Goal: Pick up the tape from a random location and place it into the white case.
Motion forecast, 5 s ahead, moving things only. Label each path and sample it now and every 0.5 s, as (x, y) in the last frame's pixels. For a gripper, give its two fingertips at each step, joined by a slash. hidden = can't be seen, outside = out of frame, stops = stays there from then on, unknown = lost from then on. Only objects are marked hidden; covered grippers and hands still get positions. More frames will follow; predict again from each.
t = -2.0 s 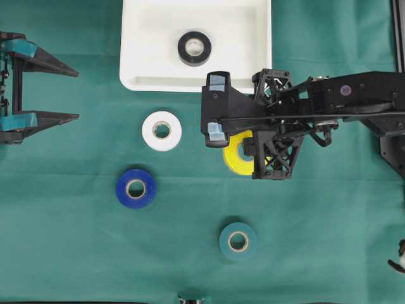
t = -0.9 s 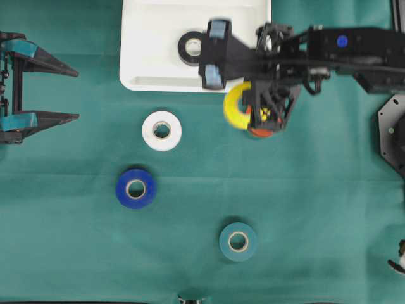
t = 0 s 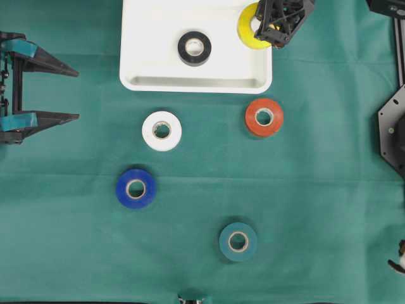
yellow tape roll: (260, 25) (243, 19) (236, 16) (236, 27) (234, 40) (234, 43) stops
robot's right gripper: (257, 16)/(264, 1) (233, 3)/outside (236, 5)/outside (234, 18)/(241, 4) (230, 35)/(236, 22) (231, 37)/(238, 25) (227, 44)/(242, 17) (226, 42)/(244, 9) (240, 20)/outside (243, 15)/outside (223, 79)/(233, 35)

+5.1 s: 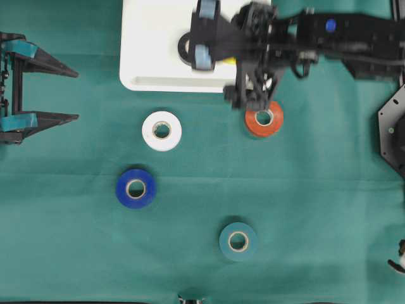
robot's left gripper: (78, 72)/(77, 122) (78, 72)/(77, 122) (78, 72)/(77, 121) (77, 72)/(77, 121) (77, 72)/(77, 121) (77, 72)/(77, 121) (78, 109)/(67, 159) (80, 112)/(69, 162) (116, 118)/(105, 168) (169, 116)/(162, 167) (168, 111)/(163, 160)
robot's right gripper: (220, 94)/(229, 50) (218, 108)/(224, 62) (259, 103)/(265, 53) (307, 106)/(311, 55) (309, 117)/(312, 70) stops

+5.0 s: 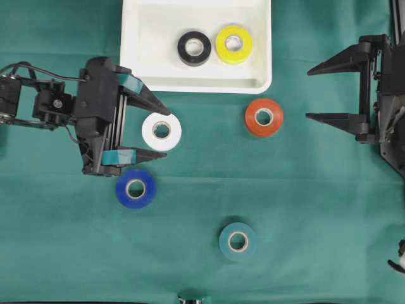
robot's left gripper: (168, 111)/(163, 160) (163, 109)/(160, 155) (160, 104)/(158, 150) (160, 104)/(158, 150) (160, 106)/(158, 151) (162, 107)/(160, 152) (167, 121)/(164, 163) (159, 127)/(159, 166) (163, 130)/(162, 168) (162, 142)/(162, 152) (162, 142)/(161, 152)

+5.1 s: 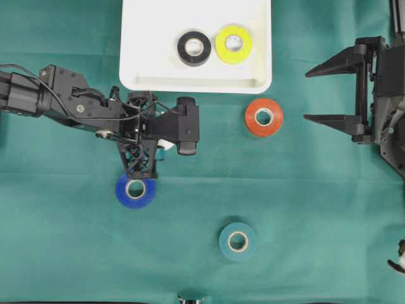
white tape roll: (161, 131) (153, 123) (149, 111) (144, 103) (145, 98) (139, 48) (134, 7) (132, 1) (146, 0) (155, 0) (153, 7)
robot's left gripper: (160, 142)/(160, 152) (157, 132)/(157, 144) (153, 118)/(152, 131) (146, 110)/(145, 124) (146, 106)/(145, 121) (146, 75)/(147, 89) (139, 15)/(142, 28) (139, 9)/(143, 22) (163, 10)/(166, 22) (161, 1)/(165, 13) (158, 21)/(161, 32)

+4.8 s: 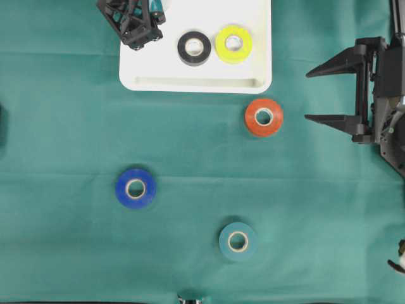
white tape roll: (152, 0) (154, 17) (156, 28) (156, 28) (156, 37) stops
robot's left gripper: (159, 7)/(163, 19) (157, 35)/(161, 45) (163, 37)/(167, 47) (162, 38)/(165, 47) (155, 23)/(169, 60) (151, 19)/(165, 57) outside/(164, 31) outside/(159, 18) (154, 3)/(162, 54) (165, 45)/(165, 98) (153, 46)/(153, 99)

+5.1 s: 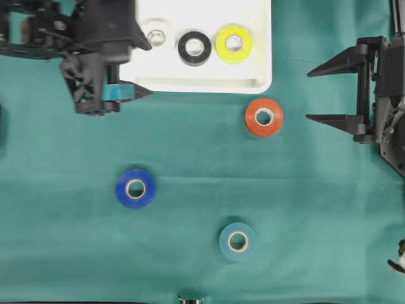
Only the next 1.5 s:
robot's left gripper: (150, 45)/(150, 98) (121, 41)/(122, 97) (109, 53)/(109, 108) (104, 63)/(104, 116)
robot's right gripper: (309, 119)/(312, 73) (314, 113)/(317, 65) (318, 110)/(322, 61) (320, 109)/(324, 59)

